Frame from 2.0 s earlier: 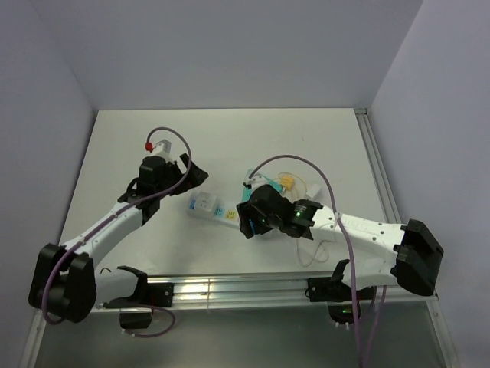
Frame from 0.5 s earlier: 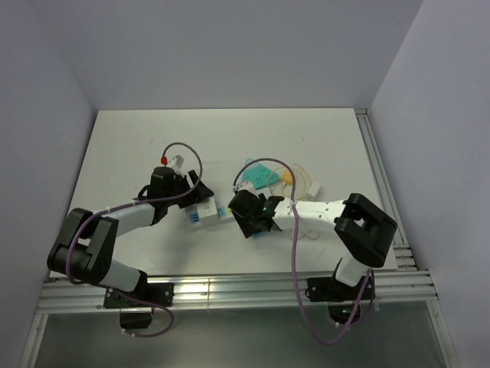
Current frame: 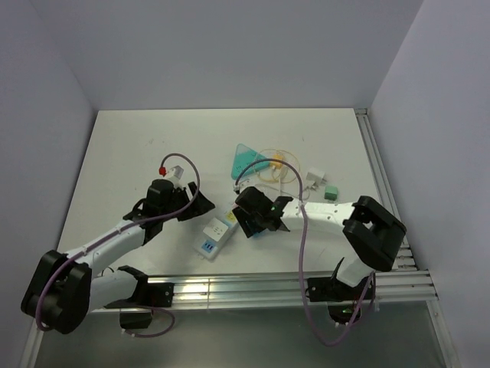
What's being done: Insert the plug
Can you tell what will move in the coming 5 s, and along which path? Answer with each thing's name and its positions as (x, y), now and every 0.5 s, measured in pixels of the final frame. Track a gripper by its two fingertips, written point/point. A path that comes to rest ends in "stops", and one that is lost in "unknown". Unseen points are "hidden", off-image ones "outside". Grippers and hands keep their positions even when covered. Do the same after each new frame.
blue square plug adapter: (255, 230) (244, 250) (240, 254) (239, 249) (241, 245) (241, 245) (239, 244) stops
robot's left gripper: (198, 210)/(213, 205) (197, 206)/(212, 201) (199, 212)/(213, 207) (201, 215)/(215, 210) (204, 206)/(217, 201) (207, 207)/(220, 202) (209, 206)/(221, 202) (211, 211)/(221, 207) (215, 212)/(224, 209) stops
robot's right gripper: (247, 229)/(262, 219) (233, 252)/(247, 239) (231, 260)/(243, 246) (230, 254)/(243, 240) (235, 244)/(248, 231) (233, 247)/(245, 233) (233, 246)/(245, 232) (229, 245)/(240, 231) (228, 245)/(240, 231) (222, 242)/(236, 226) (233, 238)/(244, 228)

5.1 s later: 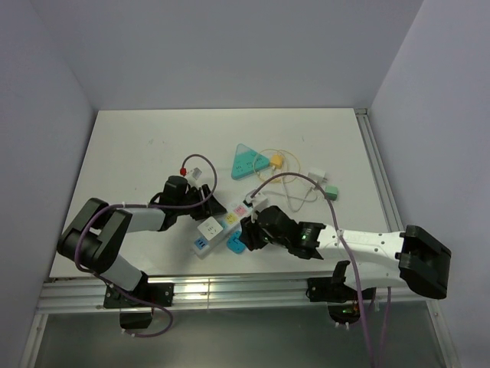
robot's left gripper: (217, 213)/(226, 210) (215, 213)/(224, 210) (215, 213)/(223, 210) (217, 212)/(224, 210) (219, 209)/(226, 208) (223, 208)/(228, 206) (227, 208)/(233, 207) (229, 207)/(235, 207) (230, 207)/(236, 206) (231, 205)/(237, 204) (227, 203)/(235, 201)
robot's right gripper: (239, 238)/(247, 232) (248, 246)/(248, 246) (242, 250)/(242, 250) (241, 250)/(241, 250) (238, 250)/(238, 250) (238, 251)/(238, 251) (243, 247)/(243, 247) (246, 245)/(246, 245) (244, 246)/(244, 246) (244, 246)/(244, 246) (237, 238)/(243, 236)

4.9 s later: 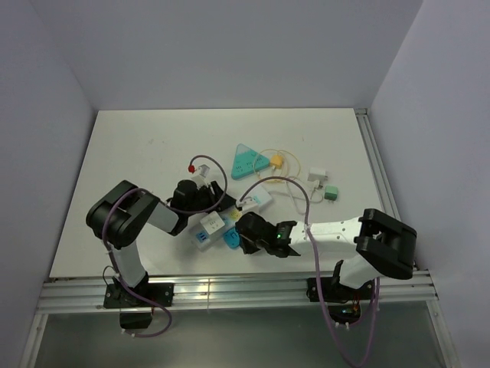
white charger plug: (318, 175) (318, 175) (318, 175) (318, 175) (318, 175) hidden (318, 175) (316, 175) (313, 176) (303, 168) (275, 171)
robot's left gripper: (229, 203)/(237, 202) (216, 199)/(229, 195) (198, 191)/(216, 186) (191, 219)/(208, 214) (187, 229)/(206, 221) (188, 228)/(210, 219) (189, 231)/(212, 222) (191, 230)/(215, 221) (193, 227)/(217, 219) (175, 216)/(199, 206) (191, 191)/(213, 189)
robot's right gripper: (241, 243)/(244, 242) (236, 236)/(244, 232) (239, 234)/(253, 229) (251, 225)/(258, 224) (264, 209)/(270, 209) (285, 167)/(304, 173) (309, 168)/(327, 175) (309, 168)/(328, 174) (307, 169)/(322, 173) (299, 163)/(314, 167) (273, 165)/(285, 169)

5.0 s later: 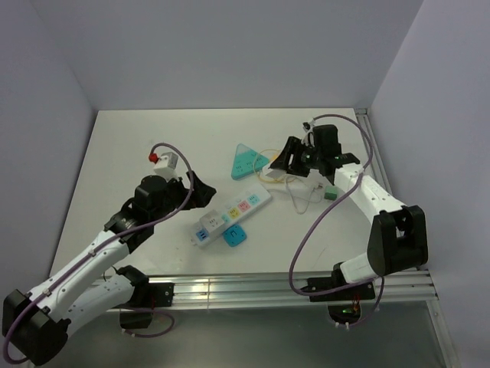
white charger plug: (273, 172) (248, 176) (237, 177) (234, 178) (234, 180) (236, 185) (238, 190) (240, 195) (240, 195) (244, 188) (251, 192)
robot's left gripper: (192, 191)/(214, 189) (206, 176)/(225, 182) (220, 171)/(236, 185) (226, 176)/(237, 190) (231, 181)/(236, 187) (234, 188)/(238, 194) (238, 195)/(241, 201) (241, 203)/(243, 209) (242, 203)/(243, 208) (229, 187)/(237, 199) (205, 181)/(223, 190)
robot's right gripper: (271, 166)/(283, 170) (248, 170)/(257, 175) (236, 170)/(244, 176) (232, 170)/(239, 177) (230, 170)/(238, 179) (232, 177)/(244, 182) (243, 181)/(252, 170) (242, 195)/(247, 179) (240, 200)/(241, 193) (242, 194)/(245, 187) (246, 195)/(253, 191)

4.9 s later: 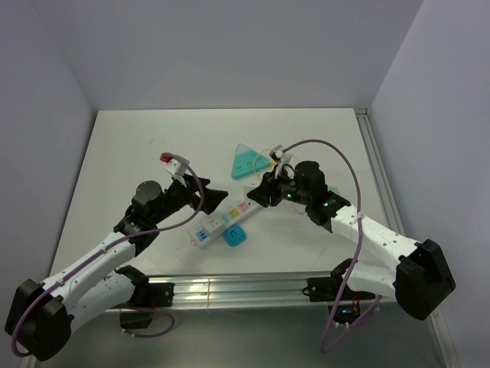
white power strip with coloured sockets: (231, 216) (231, 216) (231, 216) (231, 216) (230, 216) (228, 218) (227, 217) (224, 216) (223, 215) (221, 213) (216, 210)
white cube adapter: (213, 223) (213, 223) (213, 223) (213, 223) (212, 223) (210, 225) (208, 224) (203, 221) (201, 220) (198, 218) (194, 215)
blue square plug adapter: (234, 235) (234, 235) (234, 235) (234, 235) (234, 235) (231, 238) (229, 238) (224, 237) (221, 236) (217, 235) (212, 232)
white charger plug: (252, 191) (247, 199) (238, 199) (234, 204) (233, 202) (231, 205) (231, 205) (228, 205) (227, 207) (224, 206) (218, 203)
robot's left gripper: (209, 181)/(227, 192) (196, 187)/(216, 190) (193, 199)/(213, 198) (190, 205)/(211, 203) (190, 206)/(211, 203) (193, 209)/(214, 206) (197, 199)/(218, 197) (203, 197)/(223, 196) (205, 198)/(225, 198) (198, 199)/(216, 196) (188, 203)/(204, 197)
robot's right gripper: (248, 194)/(253, 189) (242, 200)/(250, 196) (234, 202)/(241, 198) (230, 206)/(237, 202) (228, 205)/(236, 201) (226, 208)/(233, 204) (226, 209)/(234, 206) (223, 210)/(231, 207) (222, 210)/(230, 208) (219, 210)/(228, 207) (214, 209)/(223, 206)

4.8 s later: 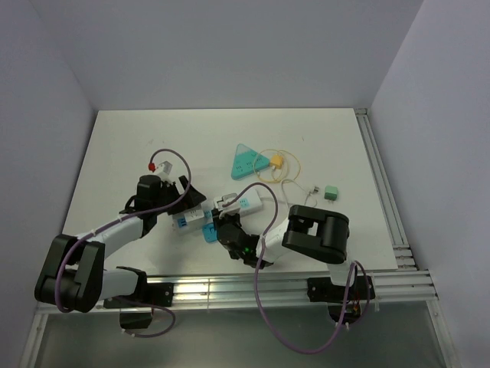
white power strip with coloured sockets: (217, 211) (214, 209) (208, 208) (200, 192) (197, 184) (198, 185) (198, 185) (198, 185) (192, 187) (168, 190) (162, 191)
white cube adapter: (194, 215) (192, 215) (186, 216) (177, 197) (173, 187) (174, 188) (174, 188) (174, 188) (168, 189) (144, 192) (138, 192)
blue square plug adapter: (212, 232) (211, 231) (206, 229) (196, 211) (192, 203) (192, 203) (192, 203) (192, 203) (186, 204) (160, 208) (153, 209)
white charger plug: (219, 204) (215, 201) (208, 199) (200, 184) (198, 177) (199, 180) (199, 180) (199, 180) (194, 182) (167, 185) (160, 186)
robot's left gripper: (188, 203)/(205, 197) (190, 203)/(205, 197) (184, 202)/(201, 195) (156, 180)/(173, 167) (154, 184)/(172, 170) (153, 181)/(171, 168) (177, 172)/(198, 164) (198, 169)/(220, 164) (199, 170)/(219, 166) (169, 167)/(190, 161) (174, 157)/(196, 151)
robot's right gripper: (215, 210)/(224, 207) (212, 208)/(221, 205) (206, 207)/(214, 203) (199, 190)/(207, 187) (194, 195)/(214, 188) (215, 192)/(236, 185) (263, 166)/(283, 168) (266, 152)/(280, 155) (252, 147)/(271, 149) (236, 129)/(255, 131) (234, 144)/(253, 143)

